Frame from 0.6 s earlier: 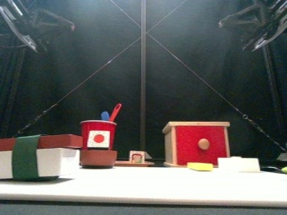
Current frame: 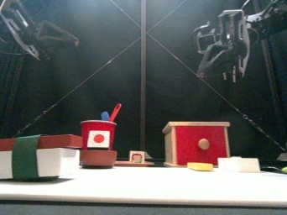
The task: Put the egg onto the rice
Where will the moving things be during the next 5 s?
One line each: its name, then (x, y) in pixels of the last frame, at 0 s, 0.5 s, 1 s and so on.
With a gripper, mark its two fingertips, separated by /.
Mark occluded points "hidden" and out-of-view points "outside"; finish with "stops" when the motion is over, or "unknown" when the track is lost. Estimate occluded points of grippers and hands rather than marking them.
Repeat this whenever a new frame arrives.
yellow egg block: (200, 167) (200, 167) (200, 167) (200, 167) (200, 167) (202, 162) (206, 154) (209, 146) (237, 143) (240, 147) (239, 149)
left gripper: (78, 42)/(76, 44) (79, 46)/(78, 49) (81, 50)/(80, 53) (82, 53)/(81, 55) stops
right gripper: (199, 75)/(201, 77) (199, 94)/(212, 98) (199, 114)/(223, 120) (187, 138)/(211, 143) (186, 157)/(210, 159) (191, 160)/(214, 160) (195, 155)/(215, 153) (199, 149)/(215, 146) (226, 147)/(243, 146) (229, 151)/(246, 150) (228, 153)/(244, 152)

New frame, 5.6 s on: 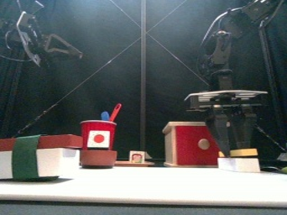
yellow egg block: (238, 153) (234, 154) (229, 154) (229, 154) (230, 154) (222, 142) (184, 138) (146, 134) (133, 148) (131, 150) (130, 150)
white rice block: (239, 164) (234, 164) (229, 164) (229, 164) (230, 164) (222, 152) (183, 150) (143, 149) (130, 163) (128, 166) (127, 166)
left gripper: (82, 55)/(81, 57) (82, 56)/(80, 58) (82, 56)/(80, 58) (82, 56)/(80, 59) (81, 57)/(80, 60) (81, 57)/(80, 60) (80, 60)/(79, 62) (80, 62)/(78, 64) (79, 65)/(77, 67) (78, 65)/(77, 68) (80, 61)/(79, 64)
right gripper: (227, 157)/(243, 155) (222, 157)/(240, 155) (214, 153)/(238, 153) (213, 150)/(236, 151) (217, 166)/(239, 164) (210, 155)/(232, 153) (168, 153)/(195, 153) (126, 152)/(158, 153) (113, 165)/(146, 165) (111, 156)/(153, 158) (144, 125)/(177, 130)

